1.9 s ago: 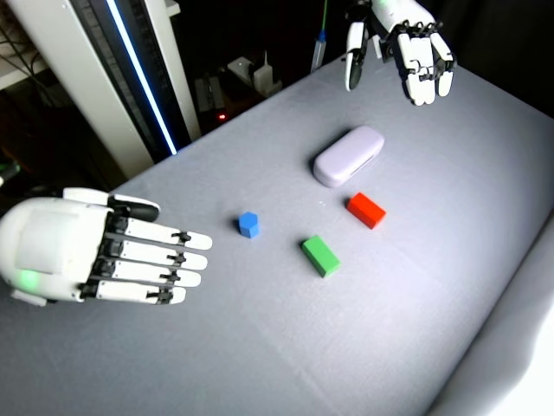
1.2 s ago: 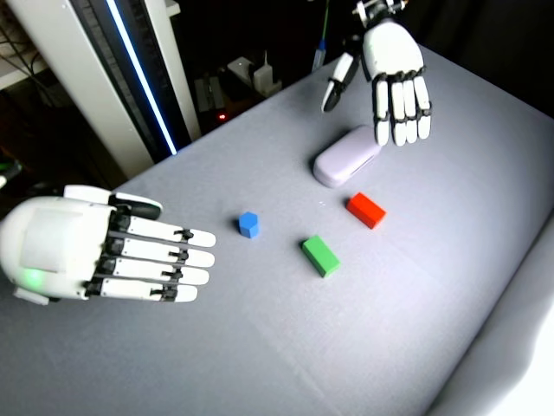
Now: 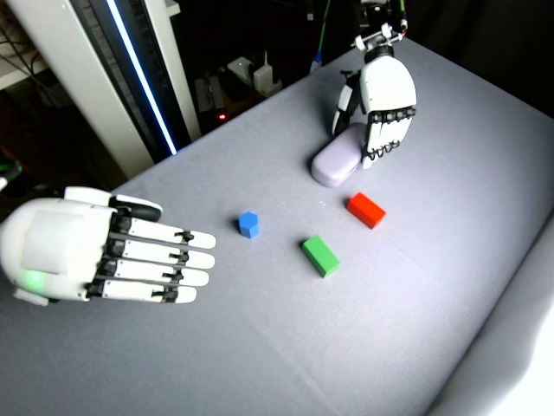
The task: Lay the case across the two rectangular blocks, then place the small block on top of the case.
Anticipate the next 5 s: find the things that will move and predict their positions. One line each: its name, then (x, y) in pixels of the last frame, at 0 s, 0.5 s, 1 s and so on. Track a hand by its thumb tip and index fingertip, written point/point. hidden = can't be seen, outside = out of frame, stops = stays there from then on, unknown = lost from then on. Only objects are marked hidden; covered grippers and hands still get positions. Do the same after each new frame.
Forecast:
lavender glasses case: (344, 154) (348, 145) (350, 165) (345, 198) (345, 209) (342, 218) (345, 221) (347, 224) stops
left robot hand: (160, 212)/(214, 242) (161, 212)/(215, 241) (159, 214)/(212, 244) (161, 212)/(215, 242) (162, 213)/(216, 242) (163, 213)/(216, 242) (163, 213)/(216, 242) (163, 213)/(216, 243) (163, 214)/(216, 241) (177, 216)/(236, 223) (206, 219)/(261, 212)
right robot hand: (336, 135)/(366, 167) (339, 126)/(373, 154) (344, 142)/(381, 174) (339, 171)/(377, 210) (338, 181)/(375, 222) (334, 190)/(369, 233) (342, 196)/(371, 239) (342, 198)/(375, 243) (328, 179)/(380, 227) (332, 133)/(401, 150) (340, 96)/(420, 79)

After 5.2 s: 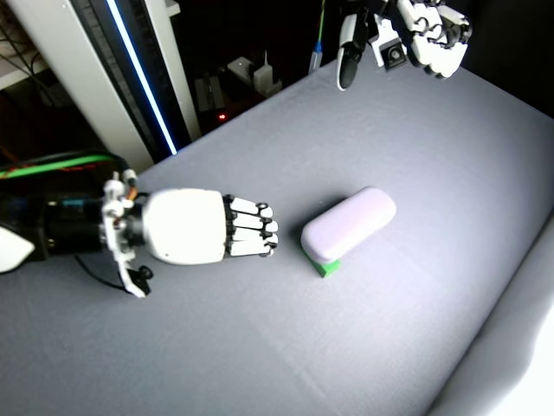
left robot hand: (220, 221)/(270, 212) (234, 223)/(275, 218) (238, 224)/(263, 219) (237, 223)/(259, 219) (245, 218)/(270, 214) (272, 210)/(299, 205) (296, 210)/(323, 205) (320, 209)/(346, 205) (335, 210)/(360, 206) (336, 213)/(359, 209) (335, 215)/(361, 211)
right robot hand: (342, 88)/(424, 63) (337, 92)/(414, 74) (332, 92)/(411, 78) (334, 93)/(410, 80) (334, 95)/(408, 84) (336, 95)/(408, 86) (337, 95)/(410, 86) stops

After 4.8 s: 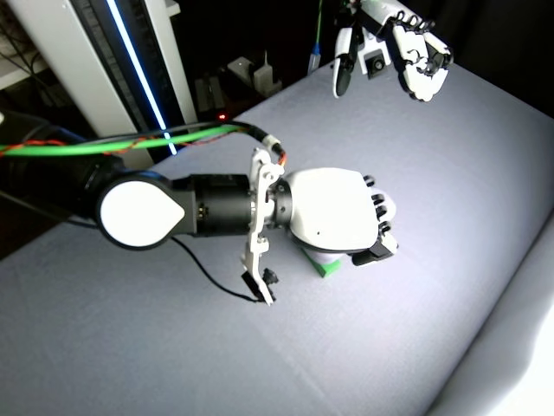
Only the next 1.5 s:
left robot hand: (336, 215)/(359, 211) (335, 215)/(363, 211) (333, 215)/(370, 210) (329, 206)/(387, 195)

